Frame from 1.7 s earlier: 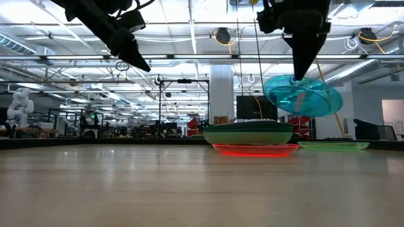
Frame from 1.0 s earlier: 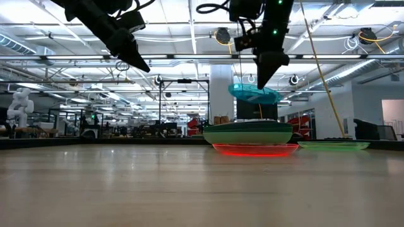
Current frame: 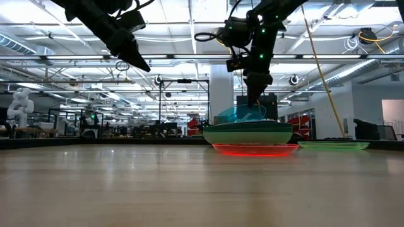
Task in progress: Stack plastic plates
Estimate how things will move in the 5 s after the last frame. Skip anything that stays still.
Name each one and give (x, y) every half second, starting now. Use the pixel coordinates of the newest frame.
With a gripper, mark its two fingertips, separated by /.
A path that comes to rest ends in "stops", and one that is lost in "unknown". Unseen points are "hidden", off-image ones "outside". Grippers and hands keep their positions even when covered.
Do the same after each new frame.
translucent pink plate: (255, 150) (255, 150) (255, 150) (255, 150) (255, 150) (254, 142) (253, 145) (251, 148) (250, 150) stops
robot's right gripper: (250, 105)/(250, 104) (252, 106)/(253, 104) (272, 107)/(279, 107) (286, 112)/(293, 112) (296, 129)/(304, 129) (298, 142)/(307, 142) (292, 143)/(301, 144) (290, 143)/(297, 143) (283, 142)/(289, 142) (280, 146)/(285, 146) (281, 145)/(283, 146)

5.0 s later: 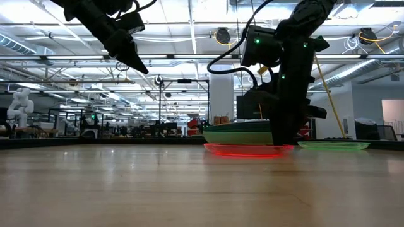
translucent pink plate: (249, 150) (249, 151) (236, 144) (215, 132) (203, 113) (209, 98) (236, 107) (246, 117) hidden hidden hidden
robot's right gripper: (281, 145)/(283, 146) (280, 145)/(281, 145) (267, 136)/(267, 136) (244, 117)/(244, 117) (230, 100)/(230, 100) (231, 88)/(231, 88) (253, 98)/(253, 98) (262, 106)/(262, 106) (259, 109)/(262, 109) (270, 110)/(273, 110) (292, 101)/(295, 101)

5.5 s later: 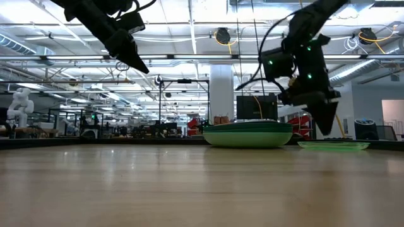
translucent green plate: (333, 146) (333, 146) (333, 146) (334, 145) (335, 140) (331, 137) (328, 133) (303, 117) (265, 91) (246, 83) (244, 90)
robot's right gripper: (326, 129)/(327, 128) (329, 137)/(330, 135) (323, 142)/(326, 139) (324, 145)/(327, 143) (326, 144)/(327, 144) (323, 135)/(323, 135) (317, 122)/(317, 122) (301, 98)/(301, 98) (262, 62)/(262, 62) (248, 70)/(248, 70) (244, 78)/(244, 78)

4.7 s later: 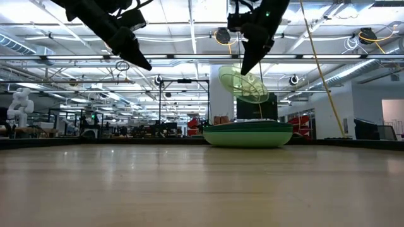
translucent green plate: (244, 84) (245, 94) (248, 106) (251, 118) (252, 122) stops
robot's left gripper: (151, 69)/(151, 69) (151, 69)/(151, 68) (151, 69)/(151, 69) (151, 69)/(151, 69) (151, 69)/(151, 69) (149, 71)/(148, 71) (153, 62)/(151, 60) (127, 41)/(124, 37) (91, 16)/(85, 11) (95, 31)/(90, 27) (95, 40)/(90, 35)
robot's right gripper: (244, 74)/(244, 74) (245, 83)/(245, 83) (248, 105)/(248, 105) (246, 114)/(246, 114) (245, 115)/(246, 113) (235, 104)/(235, 102) (252, 75)/(252, 75) (285, 62)/(283, 63) (304, 53)/(301, 55) (314, 64)/(309, 64) (314, 68)/(309, 67)

